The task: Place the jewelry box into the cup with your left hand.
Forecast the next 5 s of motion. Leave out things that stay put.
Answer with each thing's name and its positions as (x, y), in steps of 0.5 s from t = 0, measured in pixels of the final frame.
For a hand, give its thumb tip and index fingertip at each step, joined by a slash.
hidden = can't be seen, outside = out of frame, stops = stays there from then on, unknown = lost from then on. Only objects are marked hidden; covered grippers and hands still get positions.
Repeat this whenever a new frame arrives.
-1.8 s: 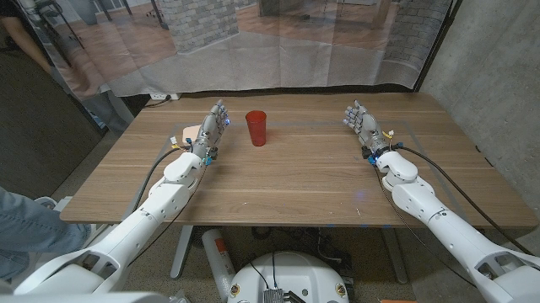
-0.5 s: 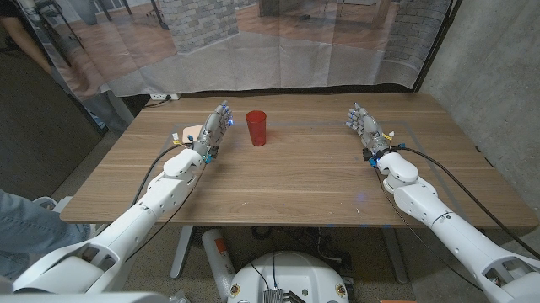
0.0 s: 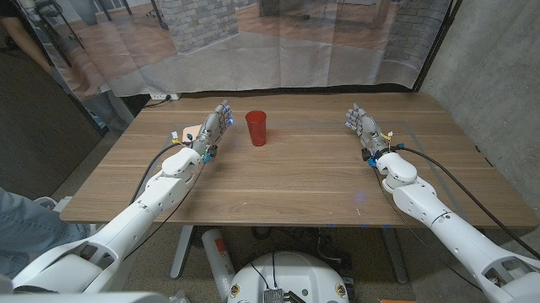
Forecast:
left robot hand: (226, 101)/(229, 109) (224, 100)/(227, 107) (219, 99)/(223, 104) (216, 99)/(219, 104) (213, 99)/(215, 103) (209, 98)/(210, 101) (204, 96)/(202, 96) (198, 95)/(193, 94) (195, 96)/(186, 92) (192, 98)/(181, 92) (193, 102)/(180, 93)

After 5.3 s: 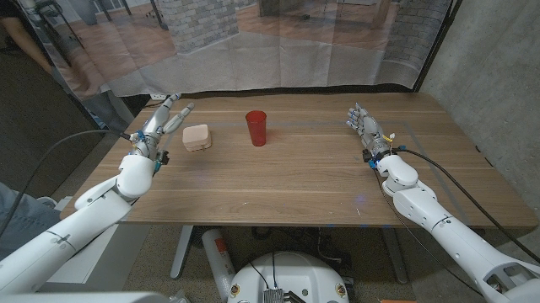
left robot hand: (193, 104)/(179, 94) (193, 107)/(179, 95) (192, 109)/(177, 96) (192, 112)/(177, 96) (192, 116)/(178, 97) (193, 119)/(178, 97) (194, 121)/(178, 97) (195, 122)/(178, 97) (196, 124)/(178, 99) (197, 127)/(179, 103) (199, 129)/(182, 106)

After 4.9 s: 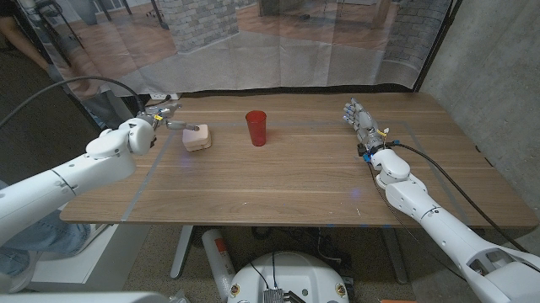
left robot hand: (199, 129)/(181, 105) (200, 131)/(184, 109) (202, 133)/(186, 111) (205, 135)/(190, 113) (207, 137)/(193, 115) (208, 140)/(195, 118) (208, 141)/(197, 121) (209, 143)/(199, 123) (210, 145)/(200, 125) stops

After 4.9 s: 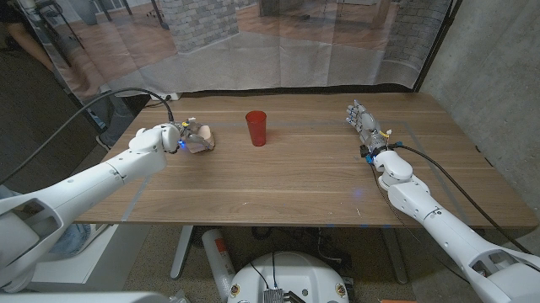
pale pink jewelry box: (199, 139) (199, 140) (197, 141) (196, 140) (196, 135) (196, 131) (195, 124) (196, 117) (201, 112) (204, 108) (208, 104)
left robot hand: (211, 147)/(202, 125) (209, 149)/(201, 126) (207, 151)/(198, 127) (206, 150)/(197, 126) (207, 145)/(197, 121) (208, 140)/(197, 116) (208, 135)/(197, 110) (209, 129)/(199, 103) (212, 124)/(204, 97) (216, 121)/(208, 93) (219, 117)/(212, 88)
right robot hand: (355, 101)/(348, 107) (355, 100)/(348, 107) (355, 100)/(348, 106) (355, 99)/(348, 106) (358, 98)/(350, 105) (360, 98)/(352, 104) (361, 97)/(354, 103) (363, 97)/(355, 103) stops

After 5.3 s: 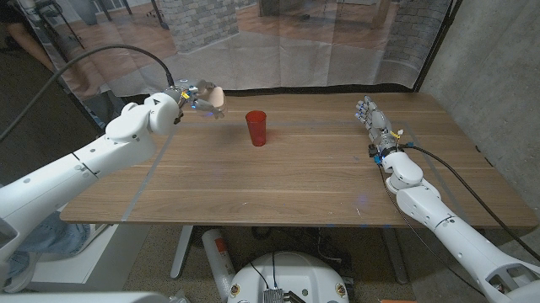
pale pink jewelry box: (210, 101) (214, 99) (221, 97) (228, 97) (235, 98) (240, 99) (244, 100) (248, 101) (251, 103) (253, 105) (254, 107)
left robot hand: (221, 115)/(214, 86) (225, 113)/(218, 83) (229, 111)/(225, 81) (235, 111)/(233, 80) (242, 112)/(241, 80) (246, 113)/(246, 81) (251, 114)/(250, 82) (255, 115)/(254, 84) (258, 116)/(257, 87) (260, 118)/(260, 89) (261, 121)/(261, 91)

